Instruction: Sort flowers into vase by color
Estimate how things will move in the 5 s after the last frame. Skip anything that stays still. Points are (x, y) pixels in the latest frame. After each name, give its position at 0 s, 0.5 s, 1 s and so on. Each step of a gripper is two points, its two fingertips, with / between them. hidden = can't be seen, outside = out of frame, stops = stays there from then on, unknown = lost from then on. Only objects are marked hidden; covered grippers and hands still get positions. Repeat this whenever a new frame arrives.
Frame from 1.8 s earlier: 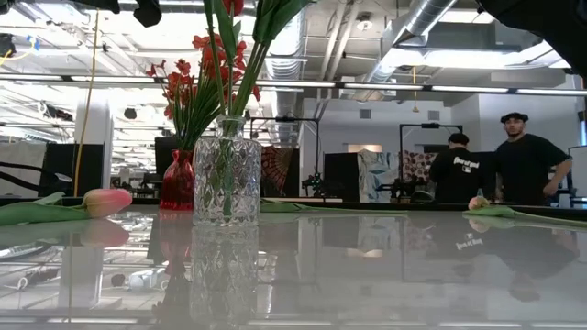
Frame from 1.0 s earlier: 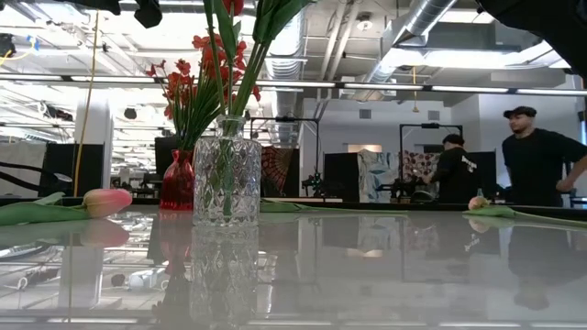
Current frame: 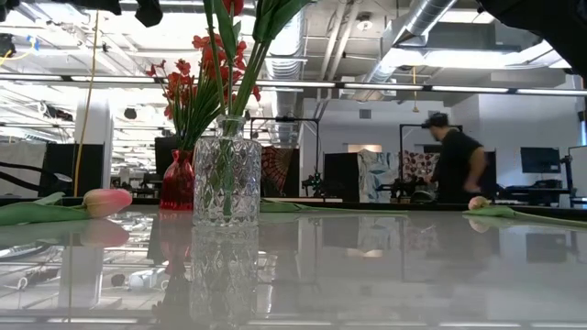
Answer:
robot's right gripper: outside outside outside outside outside outside outside/(21, 1) (161, 35)/(198, 91) (403, 99)/(394, 104) (462, 146)/(473, 152) (498, 173)/(513, 170)

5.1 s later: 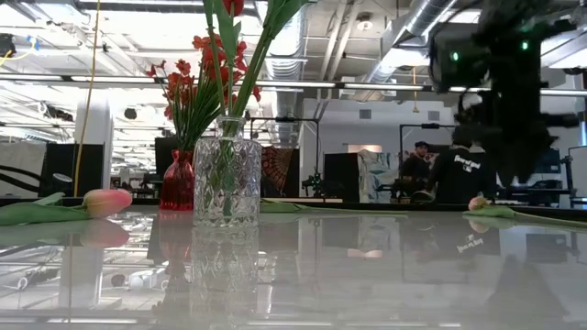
peach-pink tulip with green stem: (507, 214) (507, 214) (507, 214) (507, 214) (507, 214) (507, 214) (485, 210) (433, 152) (371, 60) hidden hidden
robot's right gripper: (508, 186)/(524, 182) (519, 219)/(535, 215) (531, 224)/(542, 221) (522, 216)/(534, 215) (527, 216)/(540, 213) (521, 222)/(546, 217) (532, 227)/(532, 227) (448, 161)/(448, 161) (376, 66)/(376, 66) outside outside

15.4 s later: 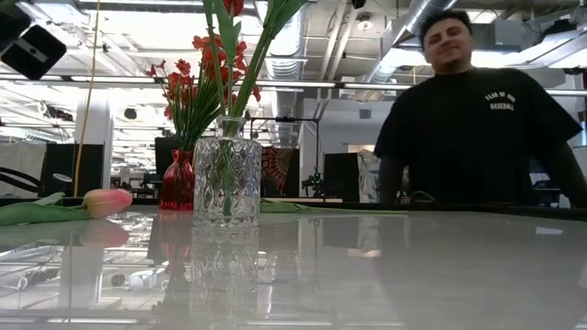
pink tulip with green stem: (303, 208) (303, 208) (303, 208) (303, 208) (303, 208) (303, 208) (303, 208) (314, 193) (328, 173) (339, 81) hidden
robot's left gripper: outside outside outside (56, 47)/(42, 36) (61, 54)/(48, 44) (65, 50)/(53, 39) (68, 48)/(56, 37) (62, 44)/(48, 32) (79, 30)/(66, 19) outside outside
robot's right gripper: outside outside (307, 13)/(313, 33) (313, 96)/(323, 104) (323, 162)/(331, 164) (329, 210)/(334, 207) (344, 219)/(347, 217) (349, 219)/(349, 219) (363, 175)/(363, 175) (367, 96)/(367, 96) outside

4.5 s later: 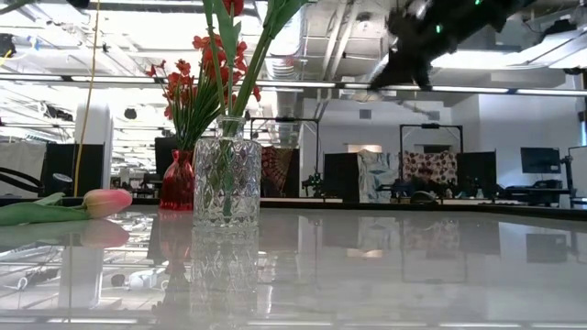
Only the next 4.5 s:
robot's right gripper: (367, 96)/(367, 96) outside outside outside outside outside outside outside outside outside

